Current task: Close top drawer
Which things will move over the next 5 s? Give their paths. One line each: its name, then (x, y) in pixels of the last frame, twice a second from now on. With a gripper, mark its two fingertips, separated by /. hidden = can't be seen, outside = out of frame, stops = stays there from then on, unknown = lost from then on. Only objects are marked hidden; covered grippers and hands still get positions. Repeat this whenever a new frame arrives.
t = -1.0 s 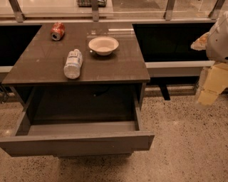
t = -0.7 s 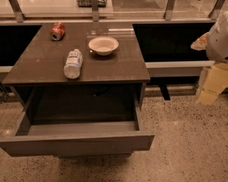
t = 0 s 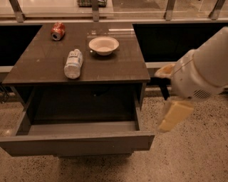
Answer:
gray top drawer: (80, 118) (80, 118) (80, 118) (80, 118) (80, 118) (80, 118) (81, 114) (81, 109) (82, 102) (82, 102) (82, 100)
robot gripper with yellow fingers: (155, 75)/(159, 130) (131, 114)/(132, 140) (127, 147)/(128, 153) (124, 152)/(124, 157) (121, 158)/(121, 164) (118, 153)/(118, 158) (118, 148)/(117, 152) (118, 144)/(118, 149) (120, 136)/(120, 141) (121, 129)/(121, 134) (123, 121)/(122, 125)

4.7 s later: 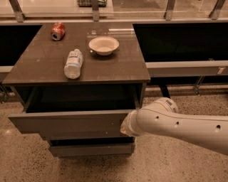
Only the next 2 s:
gray top drawer: (82, 102) (82, 99) (83, 95) (83, 93) (83, 92)
robot gripper with yellow fingers: (121, 127)/(121, 131) (123, 117)/(123, 122) (125, 110)/(124, 115) (125, 107)/(125, 111) (125, 109)/(124, 113)

